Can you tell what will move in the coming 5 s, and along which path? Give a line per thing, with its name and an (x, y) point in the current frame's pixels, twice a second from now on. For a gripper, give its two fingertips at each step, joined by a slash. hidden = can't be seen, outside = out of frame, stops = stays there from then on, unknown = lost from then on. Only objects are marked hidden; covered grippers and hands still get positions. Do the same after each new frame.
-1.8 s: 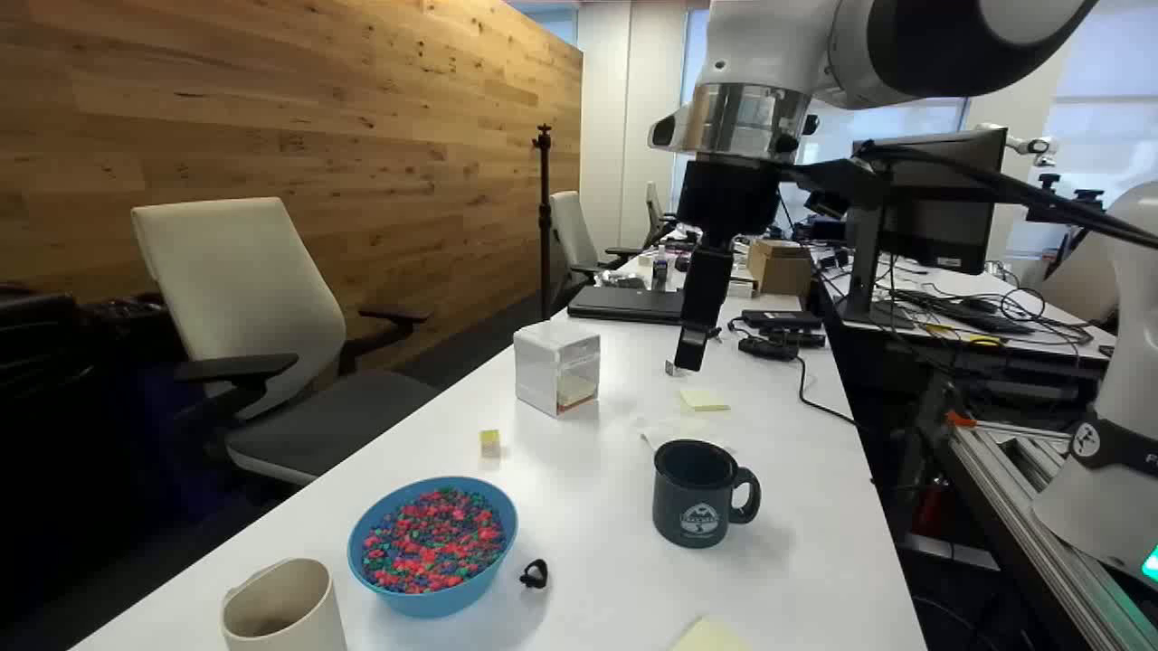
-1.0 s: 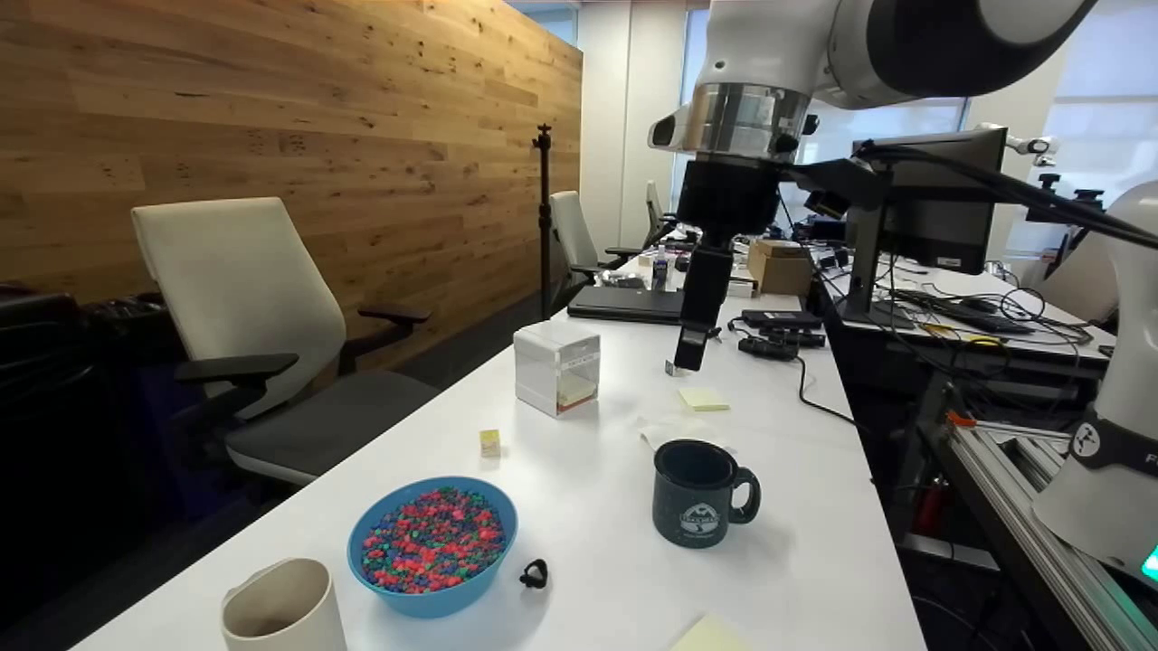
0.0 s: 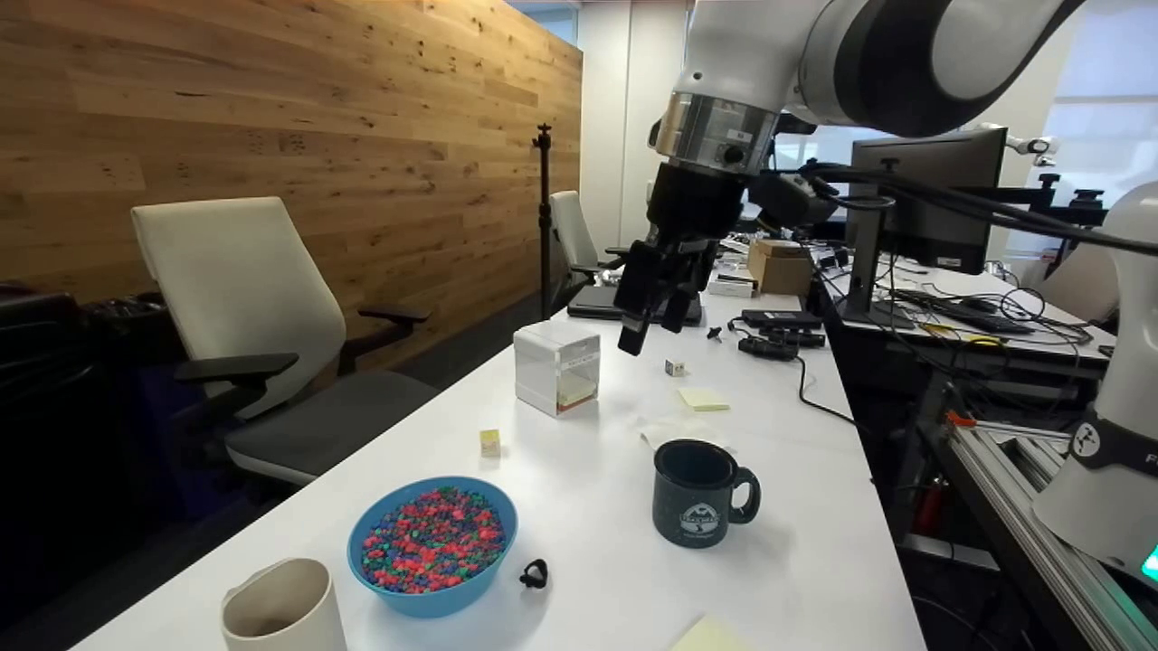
gripper: (667, 329)/(628, 349) (651, 312)/(605, 328) (654, 323)/(600, 334) (655, 328)/(597, 336) (661, 338)/(602, 348) (673, 351)/(612, 361) (682, 345)/(625, 364) (672, 361)/(614, 378) (662, 361)/(605, 373) (654, 356)/(599, 357) (639, 363)/(588, 355)

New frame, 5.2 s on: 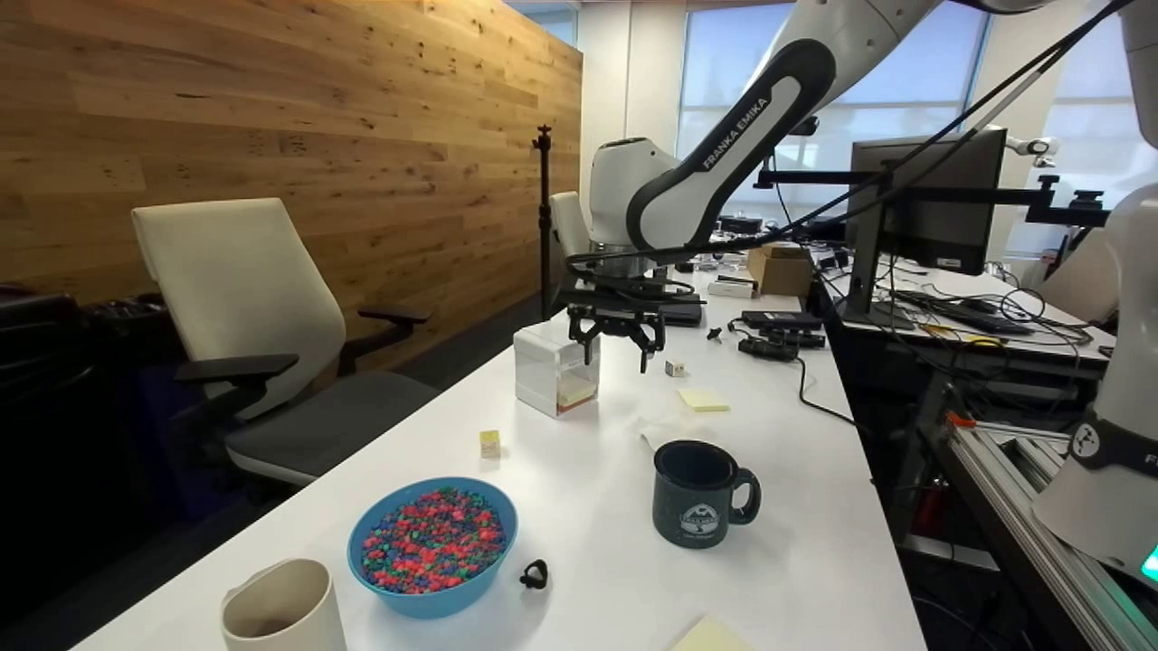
gripper: (641, 368)/(591, 361) (654, 375)/(602, 372) (653, 382)/(602, 378) (645, 393)/(592, 389) (654, 399)/(601, 404) (675, 399)/(631, 417) (685, 401)/(652, 425) (686, 405)/(656, 430) (688, 409)/(658, 433) (687, 413)/(658, 437) (682, 421)/(661, 438)

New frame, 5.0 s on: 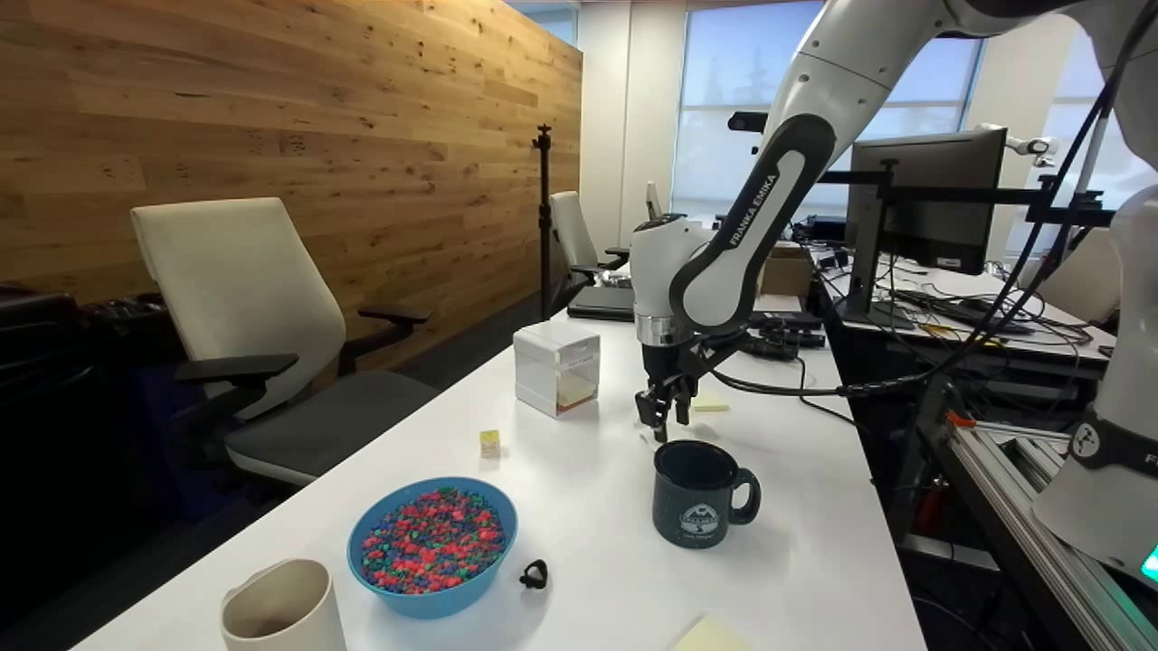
gripper: (682, 421)/(661, 438) (682, 410)/(653, 432) (682, 407)/(652, 430) (686, 417)/(656, 441) (687, 418)/(657, 440) (677, 428)/(660, 440) (665, 433)/(664, 434) (664, 415)/(649, 424) (675, 391)/(644, 407) (684, 389)/(652, 406) (702, 392)/(670, 409)

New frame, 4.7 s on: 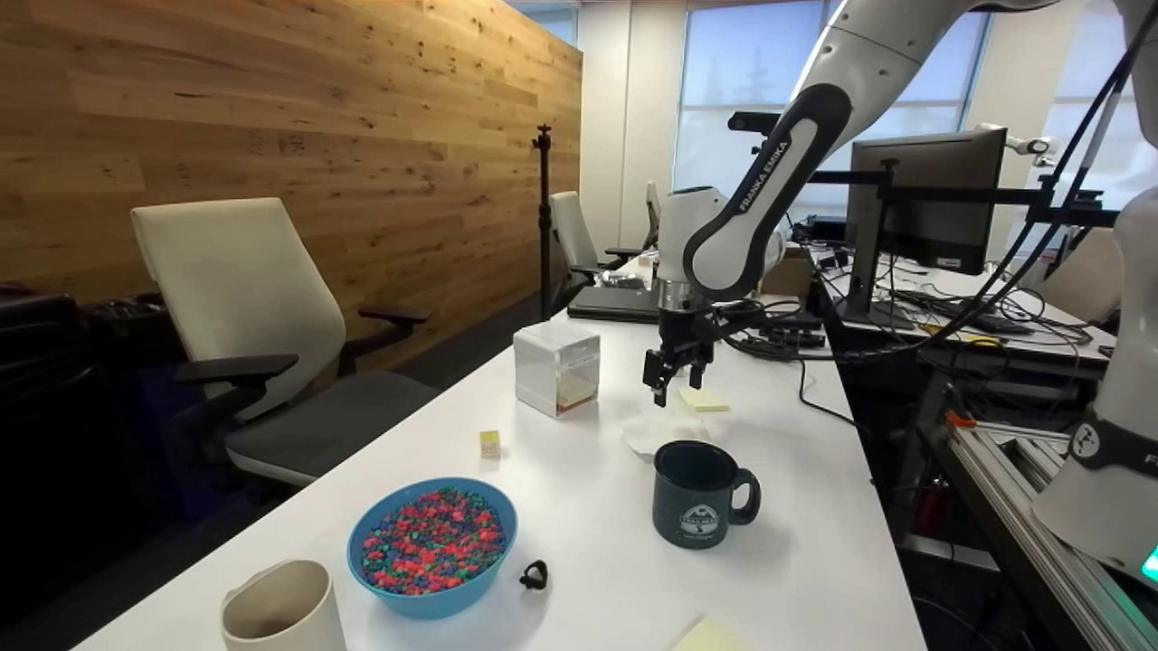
white paper napkin: (668, 438) (668, 438) (668, 438) (665, 433) (663, 427) (659, 422) (653, 418) (648, 411) (646, 426) (662, 430) (681, 426)
gripper: (693, 386)/(660, 403) (702, 401)/(670, 418) (700, 417)/(667, 435) (701, 418)/(668, 435) (686, 426)/(668, 434) (673, 428)/(673, 428) (665, 421)/(665, 421) (661, 410)/(661, 410) (655, 429)/(655, 429) (673, 440)/(672, 440) (689, 428)/(689, 429)

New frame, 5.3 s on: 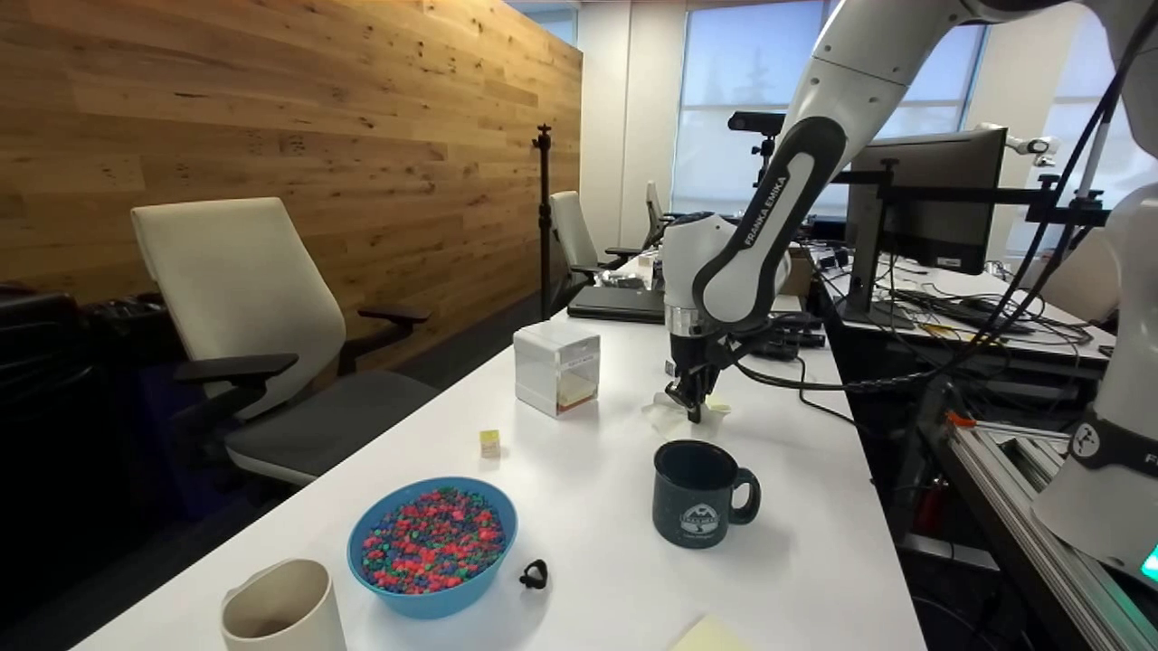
white paper napkin: (686, 416) (684, 426) (680, 426) (675, 424) (672, 423) (675, 419) (678, 416) (678, 426) (675, 438) (669, 446) (670, 435)
gripper: (695, 418)/(695, 419) (695, 431)/(695, 431) (685, 443)/(685, 444) (678, 449)/(678, 450) (682, 423)/(682, 423) (687, 419)/(686, 419) (688, 420)/(687, 420) (688, 430)/(688, 430) (685, 445)/(685, 445) (679, 456)/(679, 456) (682, 438)/(681, 438)

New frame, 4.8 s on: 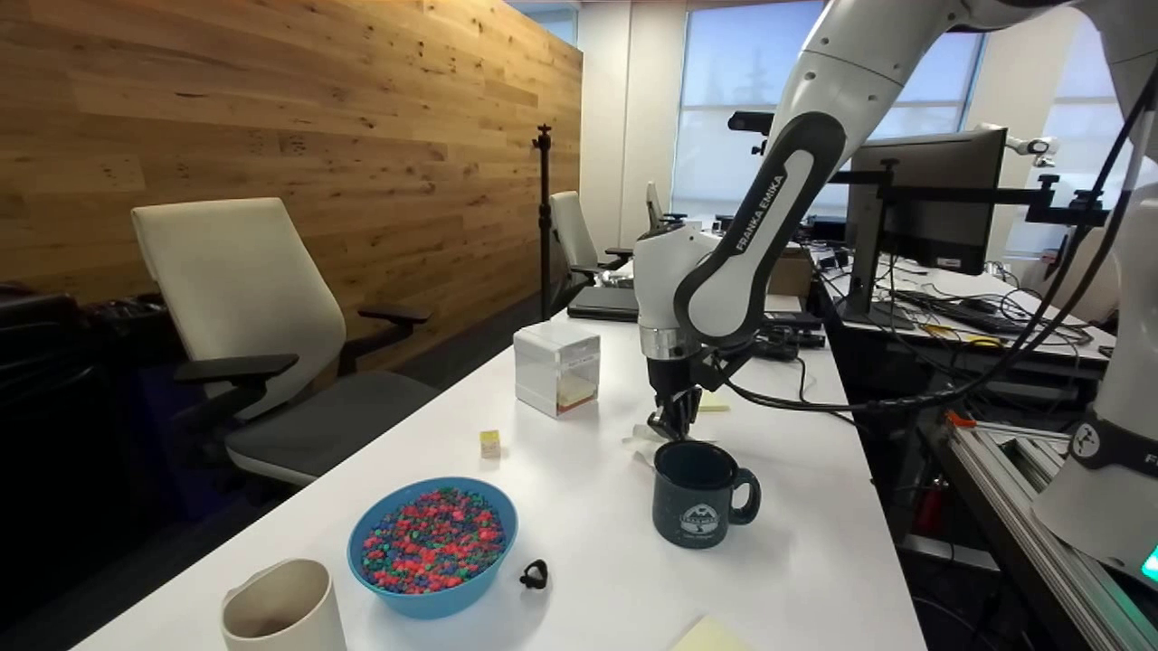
white paper napkin: (669, 445) (672, 421) (670, 417) (663, 428) (655, 442) (650, 453) (659, 436) (664, 421) (658, 430) (648, 446) (649, 447)
gripper: (680, 451)/(679, 451) (683, 416)/(683, 416) (682, 420)/(681, 420) (672, 432)/(672, 432) (665, 445)/(664, 445) (662, 455)/(661, 455) (670, 438)/(670, 438) (677, 421)/(676, 421) (666, 432)/(665, 433) (658, 447)/(658, 448) (659, 447)/(658, 447)

